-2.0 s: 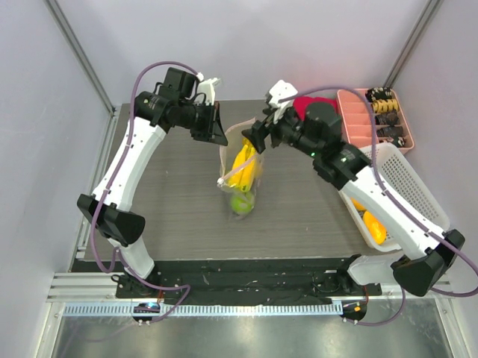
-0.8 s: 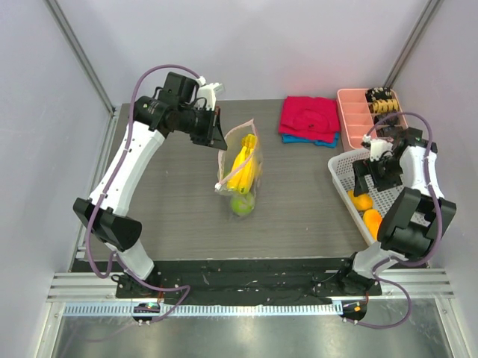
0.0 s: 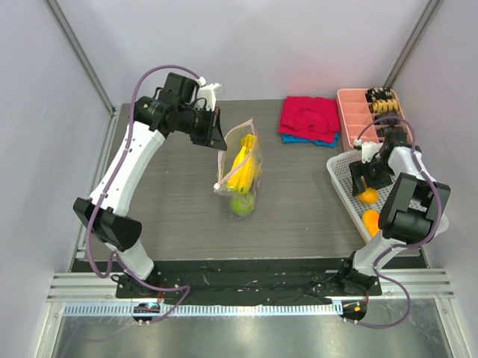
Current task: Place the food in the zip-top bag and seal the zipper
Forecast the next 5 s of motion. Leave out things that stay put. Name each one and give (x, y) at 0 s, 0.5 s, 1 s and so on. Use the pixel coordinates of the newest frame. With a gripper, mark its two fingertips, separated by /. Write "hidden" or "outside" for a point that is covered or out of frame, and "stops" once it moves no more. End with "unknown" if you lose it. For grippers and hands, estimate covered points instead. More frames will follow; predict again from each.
small orange fruit: (367, 193) (339, 100) (279, 126) (242, 149) (248, 164) stops
long yellow-orange mango: (373, 226) (373, 226) (373, 226) (373, 226) (373, 226) (373, 226) (374, 226) (382, 204) (366, 140) (269, 104) (236, 134)
robot's right gripper: (355, 194)/(372, 190) (326, 106)/(342, 96) (242, 134)/(251, 117) (234, 148)/(248, 125) (324, 129)/(348, 118) (376, 205)/(399, 201) (372, 228)/(393, 225) (371, 224)/(386, 223) (359, 124)/(375, 119) (250, 105)/(261, 99) (224, 141)/(238, 134)

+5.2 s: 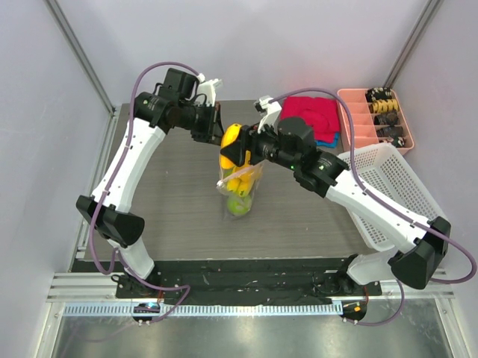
yellow banana bunch: (243, 169) (244, 170) (245, 171) (244, 172) (244, 173) (244, 171) (245, 171) (248, 171) (246, 174) (244, 178) (242, 181)
round green fruit: (239, 204) (238, 204) (239, 205) (236, 203) (235, 202) (236, 203) (236, 203) (237, 202) (233, 207) (232, 212) (232, 215)
long yellow-orange mango: (232, 146) (238, 171) (240, 172) (240, 173) (240, 175) (239, 175) (238, 175) (236, 174) (234, 174) (233, 178) (233, 183)
robot's left gripper: (228, 144)/(228, 144) (228, 145)/(229, 145) (231, 147)/(232, 147) (238, 145)/(239, 145) (214, 143)/(227, 146) (207, 169)/(214, 185) (224, 174)/(226, 178) (225, 175)/(226, 176) (224, 177)/(224, 177) (225, 179)/(225, 180) (226, 183)/(227, 183)
robot's right gripper: (224, 149)/(238, 143) (232, 133)/(253, 121) (254, 143)/(273, 136) (262, 158)/(262, 158) (258, 158)/(258, 158) (257, 154)/(257, 154) (256, 155)/(256, 155) (263, 154)/(263, 154) (261, 154)/(275, 142) (234, 180)/(233, 154) (229, 187)/(224, 172)

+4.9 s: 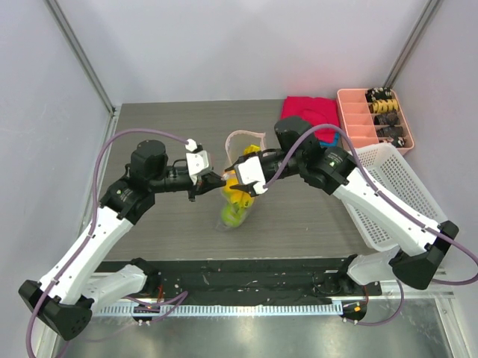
clear zip-top bag: (240, 180) (242, 180) (241, 185) (243, 190) (246, 192) (249, 191) (251, 189) (252, 189) (250, 186) (223, 156) (205, 157)
yellow banana bunch: (242, 181) (242, 182) (243, 186) (246, 192) (249, 192) (249, 191) (251, 190) (252, 190) (247, 187) (220, 160) (206, 160)
round green fruit: (232, 215) (231, 215) (228, 213) (228, 211) (229, 212) (230, 211) (232, 209) (232, 209) (228, 203) (200, 164) (214, 188)
small orange fruit: (250, 175) (251, 176) (253, 180) (259, 182) (263, 181) (264, 180) (266, 179) (266, 181) (261, 178) (230, 157) (204, 157)
long yellow-orange mango: (233, 183) (232, 185) (232, 188) (234, 184) (237, 180) (239, 175) (241, 174) (243, 174) (239, 170) (217, 139) (198, 140)
robot's left gripper: (226, 182)/(227, 183) (227, 185)/(227, 186) (221, 184)/(222, 184) (215, 180)/(215, 180) (211, 176)/(211, 176) (210, 171)/(210, 172) (216, 168)/(216, 169) (220, 167)/(221, 167) (214, 157)/(220, 165) (152, 114)/(181, 116) (149, 117)/(179, 117)
robot's right gripper: (229, 186)/(225, 171) (226, 184)/(222, 175) (227, 178)/(226, 177) (245, 167)/(245, 166) (280, 154)/(280, 153) (298, 153)/(298, 152) (284, 162)/(285, 139) (252, 173)/(249, 154) (247, 163)/(247, 163) (224, 132)/(224, 132) (203, 130)/(203, 130)

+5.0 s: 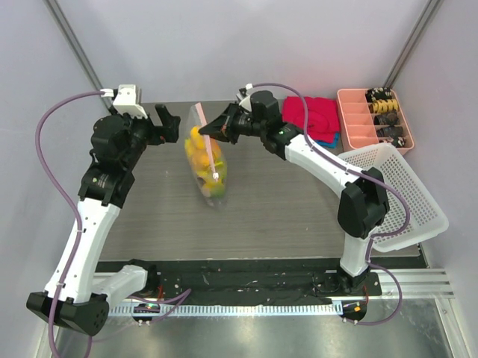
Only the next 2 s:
clear zip-top bag: (206, 157) (193, 149) (189, 152) (213, 162) (239, 173)
yellow banana bunch: (207, 160) (194, 154) (189, 158) (214, 165) (242, 174)
round green fruit: (215, 189) (205, 173) (198, 178) (210, 167) (224, 154)
small orange fruit: (205, 157) (191, 152) (185, 157) (219, 161) (258, 165)
long yellow-orange mango: (199, 140) (184, 135) (181, 144) (217, 160) (257, 178)
robot's left gripper: (149, 116)/(178, 116) (139, 118)/(170, 115) (133, 114)/(165, 111) (136, 116)/(167, 114) (151, 131)/(180, 131)
robot's right gripper: (202, 132)/(202, 132) (177, 128)/(177, 128) (182, 129)/(182, 129) (258, 152)/(258, 152) (269, 157)/(286, 165)

